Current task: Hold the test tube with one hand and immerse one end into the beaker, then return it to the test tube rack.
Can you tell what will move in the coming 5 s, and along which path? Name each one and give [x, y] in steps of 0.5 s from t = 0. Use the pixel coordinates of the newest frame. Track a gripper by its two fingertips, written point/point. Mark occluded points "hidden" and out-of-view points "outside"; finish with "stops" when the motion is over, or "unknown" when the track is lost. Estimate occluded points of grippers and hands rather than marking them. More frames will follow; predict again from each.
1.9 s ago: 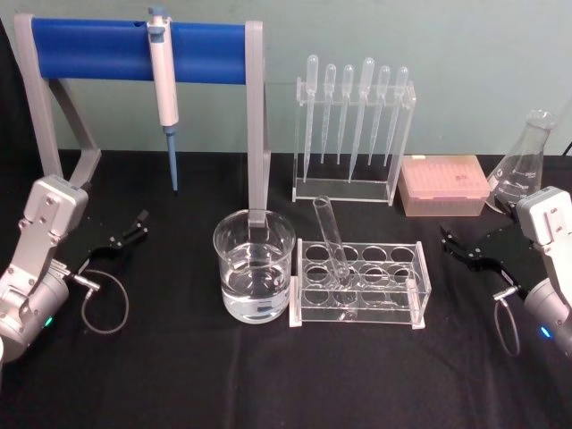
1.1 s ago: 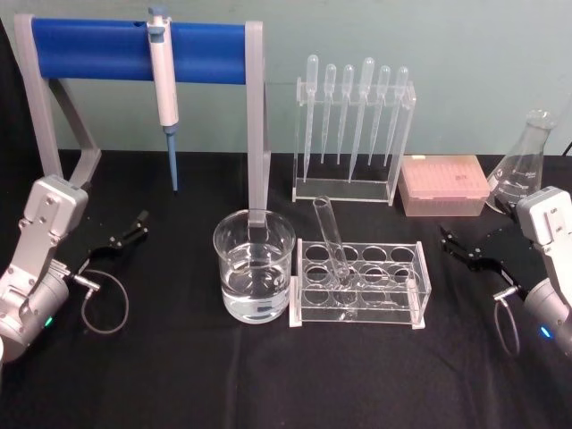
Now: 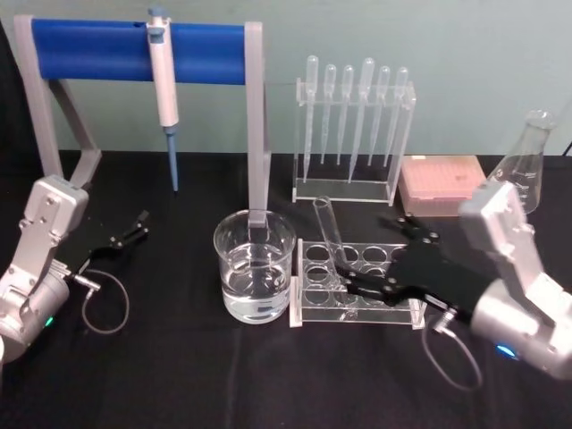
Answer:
glass test tube: [336, 256] [336, 256] [336, 256] [349, 224] [360, 197] [362, 195] stops
robot's right gripper: [340, 268]/[380, 222] [310, 263]/[344, 218] [311, 247]/[331, 223] [323, 221]/[333, 210] [350, 171]/[361, 162] stops

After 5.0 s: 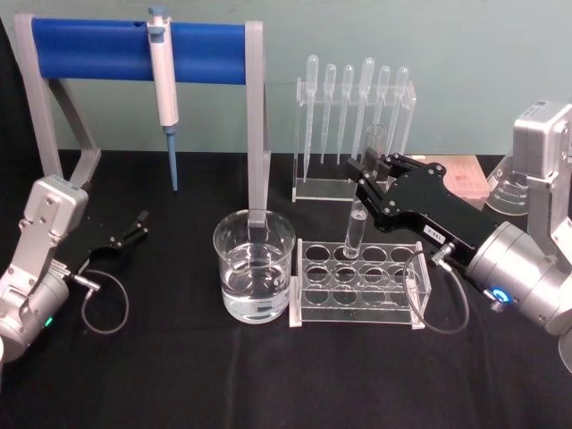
glass test tube: [363, 193] [363, 193] [363, 193] [363, 193] [357, 186] [323, 184] [271, 184] [258, 221] [260, 233] stops
robot's right gripper: [351, 169]/[363, 161] [351, 169]/[363, 161] [351, 169]/[363, 161] [351, 169]/[363, 161] [350, 170]/[362, 161] [297, 133]/[309, 122] [246, 155]/[257, 145] [241, 207]/[250, 197] [245, 215]/[255, 205] stops

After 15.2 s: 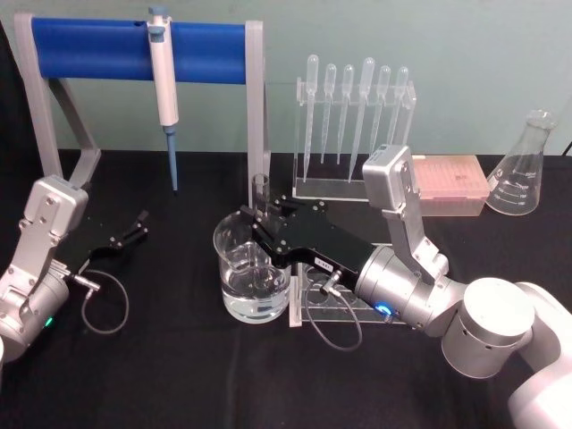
glass test tube: [261, 234] [264, 231] [285, 174] [337, 198] [355, 214] [352, 224] [345, 241] [341, 252] [337, 256] stops
robot's right gripper: [246, 215]/[255, 206] [248, 213]/[258, 203] [270, 151]/[281, 140] [326, 179]/[337, 168] [347, 196]/[358, 186] [335, 205]/[346, 196] [330, 223]/[340, 214] [323, 237]/[340, 222] [357, 273]/[398, 243] [443, 230]/[498, 215] [434, 245]/[488, 230]

